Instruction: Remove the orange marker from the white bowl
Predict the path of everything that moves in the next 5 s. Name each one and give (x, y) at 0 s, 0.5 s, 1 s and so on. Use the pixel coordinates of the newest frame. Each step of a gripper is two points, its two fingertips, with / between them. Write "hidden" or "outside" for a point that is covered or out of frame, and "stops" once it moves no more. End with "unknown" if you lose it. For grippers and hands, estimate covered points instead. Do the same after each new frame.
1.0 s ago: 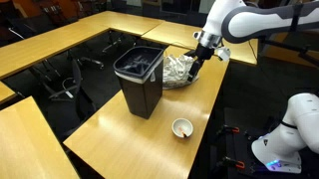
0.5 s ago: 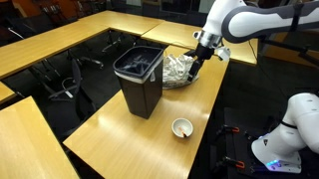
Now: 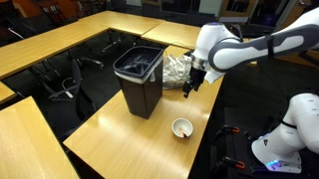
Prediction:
orange marker: (182, 132) (182, 132) (182, 132) (183, 132) (184, 133) (182, 128) (181, 124) (183, 111) (183, 101) hidden (184, 111)
white bowl: (182, 128) (182, 128) (182, 128) (182, 128) (183, 128) (176, 126) stops
gripper: (195, 91)/(186, 97) (193, 112)/(180, 118) (194, 120)/(181, 124) (194, 125)/(181, 127) (190, 131)/(181, 133) (182, 129)/(180, 129) (181, 125)/(179, 125) (183, 109)/(181, 109) (184, 100)/(183, 100) (183, 104)/(178, 103) (187, 95)/(176, 92)

